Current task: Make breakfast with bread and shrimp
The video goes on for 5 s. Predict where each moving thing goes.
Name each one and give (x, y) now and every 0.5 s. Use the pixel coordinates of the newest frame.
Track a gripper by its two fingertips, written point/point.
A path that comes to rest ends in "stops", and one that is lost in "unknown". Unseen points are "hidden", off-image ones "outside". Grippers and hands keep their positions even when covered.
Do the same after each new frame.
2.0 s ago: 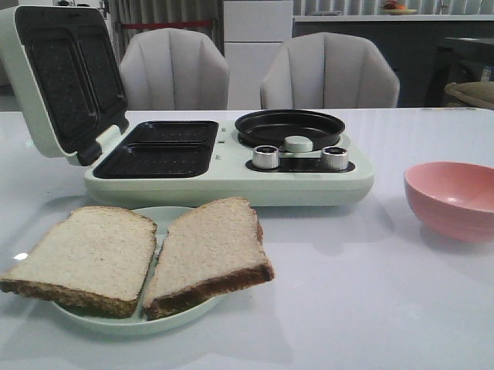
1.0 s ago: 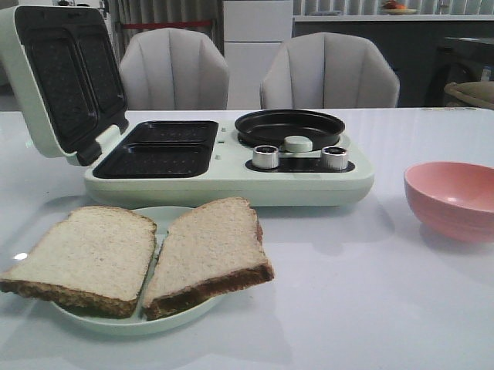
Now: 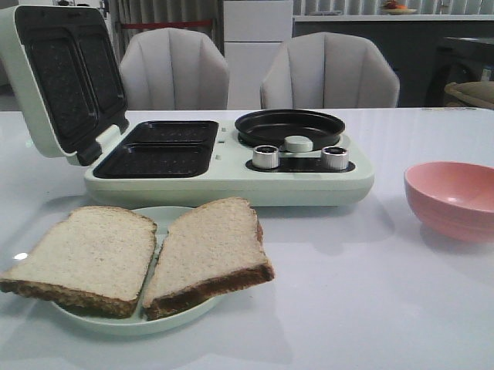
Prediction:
bread slice: (85, 260) (85, 260) (85, 260) (85, 260) (85, 260) (85, 260) (85, 260) (87, 259) (94, 256) (93, 235) (89, 189)
robot's left gripper: outside outside outside outside (15, 203)/outside (36, 233)/(12, 296) (49, 237)/(22, 300) (60, 251)/(29, 310) (57, 258)/(35, 295) (49, 240)/(41, 257) (45, 160)/(39, 177)

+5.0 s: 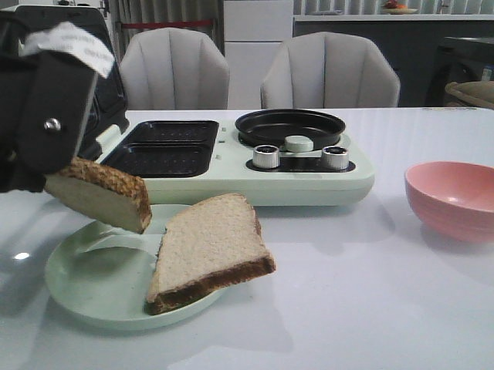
bread slice: (89, 190) (127, 119) (166, 48) (178, 60) (178, 83) (174, 111) (172, 123) (172, 123) (173, 125) stops
robot's left gripper: (45, 160)/(40, 178) (76, 20)/(76, 38) (124, 1)/(124, 16) (149, 51)/(149, 63) (151, 63)/(152, 74) (146, 98)/(147, 108) (147, 120)/(147, 129) (149, 120)/(151, 141) (147, 111)/(151, 143) (139, 107)/(145, 142) (121, 27)/(138, 66)

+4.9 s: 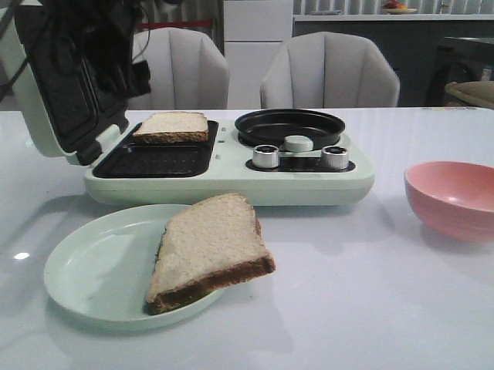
robot's left gripper: (128, 48)/(142, 87) outside outside outside stops
robot's right gripper: outside outside outside outside outside outside outside outside outside outside (307, 127)/(353, 151)

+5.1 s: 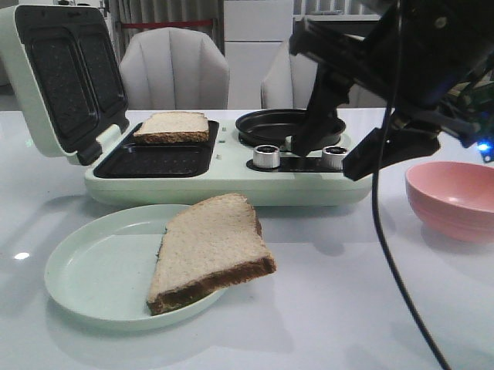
bread slice: (210, 252) (210, 253) (202, 246) (173, 190) (142, 122) (138, 117) (153, 134) (162, 146) stops
robot's right gripper: (294, 143)/(339, 166) (235, 193)/(273, 216) (218, 204)/(245, 222) (184, 156)/(204, 173) (188, 66)/(201, 86) (164, 80)/(177, 98) (165, 90)/(191, 112) (176, 70)/(213, 84) outside outside outside

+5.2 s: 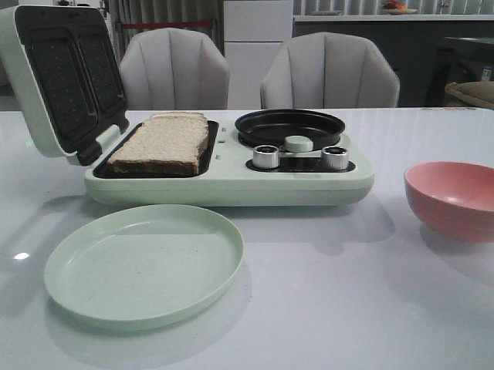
mint green sandwich maker lid: (64, 82) (64, 82) (64, 82) (64, 82) (64, 82) (64, 82) (64, 82) (64, 82) (88, 92) (118, 106) (149, 120)
robot's left gripper: outside outside outside outside outside outside outside outside (35, 55)/(53, 32) (125, 62)/(146, 44) (154, 74)/(177, 64)

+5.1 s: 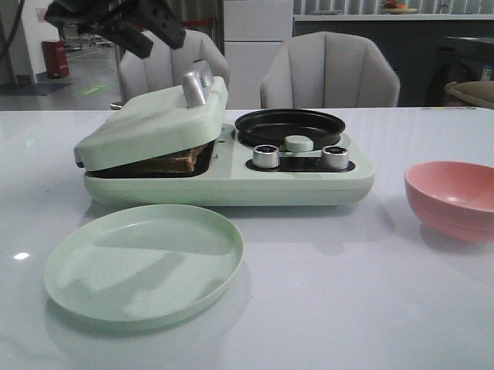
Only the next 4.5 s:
robot's left gripper: (145, 58)/(168, 50) outside outside stops

